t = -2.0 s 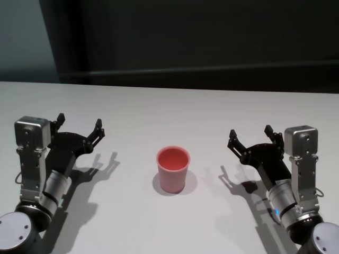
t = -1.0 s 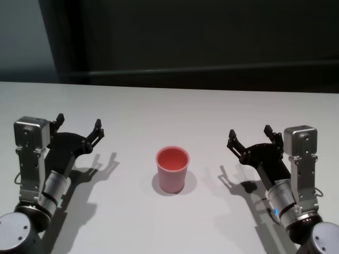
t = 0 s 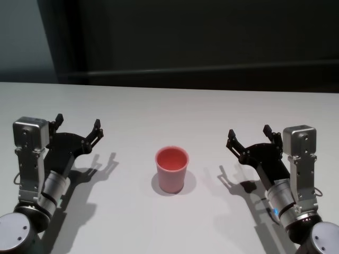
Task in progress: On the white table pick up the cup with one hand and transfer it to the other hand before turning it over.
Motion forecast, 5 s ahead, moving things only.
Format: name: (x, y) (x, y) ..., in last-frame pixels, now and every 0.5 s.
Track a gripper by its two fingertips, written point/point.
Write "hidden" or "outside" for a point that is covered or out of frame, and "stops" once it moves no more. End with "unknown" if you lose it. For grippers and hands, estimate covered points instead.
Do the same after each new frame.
robot's left gripper: (62, 116)/(96, 121) (62, 116)/(96, 121) (62, 116)/(96, 121) (62, 116)/(96, 121) (62, 116)/(97, 121) (65, 114)/(99, 120) (72, 102)/(106, 114) (82, 87)/(113, 107) (98, 71)/(124, 100) (122, 66)/(139, 103) (144, 79)/(148, 119)

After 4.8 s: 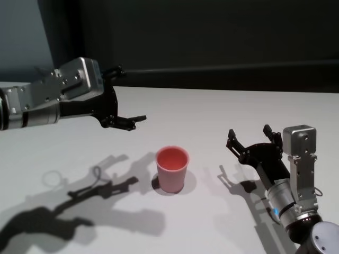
robot's left gripper: (136, 72)/(146, 112) (152, 88)/(149, 128) (164, 104)/(152, 142) (173, 120)/(155, 156) (179, 132)/(157, 165) (180, 146)/(157, 176) (179, 154)/(154, 182) (177, 156)/(152, 184) (178, 159)/(154, 187) (178, 162)/(154, 189) (178, 162)/(155, 190)

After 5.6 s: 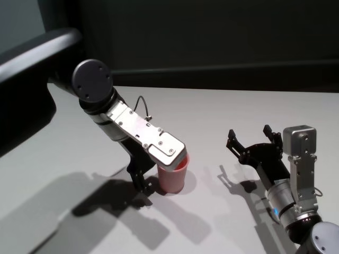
pink plastic cup: (173, 169) (173, 169) (173, 169) (173, 167) (174, 166) (179, 149) (178, 123) (183, 94) (187, 73) (189, 65) (193, 67)
robot's left gripper: (178, 163)/(155, 190) (176, 166)/(158, 188) (172, 171)/(162, 183) (168, 174)/(164, 178) (171, 172)/(169, 175) (178, 161)/(177, 164) (177, 136)/(177, 139) (181, 107)/(181, 110) (186, 85)/(187, 88) (187, 76)/(188, 79) (190, 77)/(191, 80)

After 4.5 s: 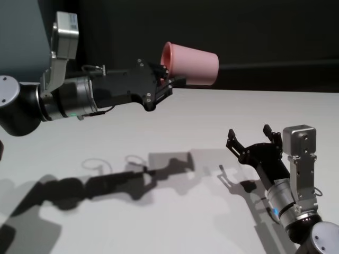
pink plastic cup: (189, 65) (193, 67) (199, 71) (208, 76) (224, 77) (230, 79) stops
robot's left gripper: (187, 76)/(188, 79) (190, 77)/(191, 80) (195, 85)/(196, 88) (204, 87)/(204, 89) (218, 87)/(219, 90) (226, 90)/(227, 92) stops
robot's right gripper: (233, 130)/(266, 127) (233, 130)/(266, 127) (233, 130)/(266, 127) (233, 130)/(266, 127) (233, 130)/(266, 127) (233, 130)/(266, 127) (233, 130)/(266, 127) (233, 130)/(266, 127) (233, 130)/(266, 127) (240, 128)/(273, 126) (263, 122)/(296, 124)

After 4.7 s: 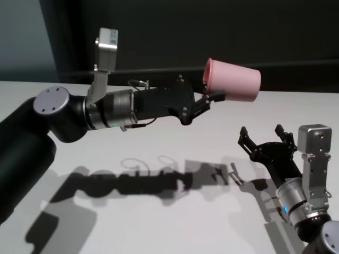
robot's right gripper: (245, 127)/(278, 126) (273, 119)/(304, 124) (297, 113)/(322, 127) (299, 108)/(316, 125) (296, 101)/(306, 121) (299, 92)/(300, 114) (299, 83)/(294, 107) (289, 81)/(280, 105) (283, 77)/(270, 102) (281, 74)/(264, 98) (275, 74)/(256, 98)

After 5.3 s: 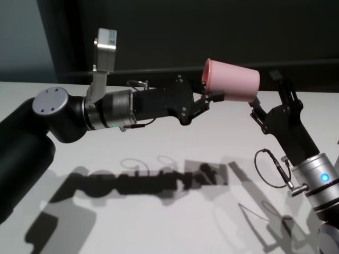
robot's right gripper: (271, 73)/(252, 97) (265, 72)/(246, 96) (265, 69)/(244, 93) (266, 66)/(245, 90) (262, 66)/(242, 90) (258, 67)/(239, 91) (254, 68)/(236, 91) (253, 68)/(236, 92) (252, 69)/(237, 90) stops

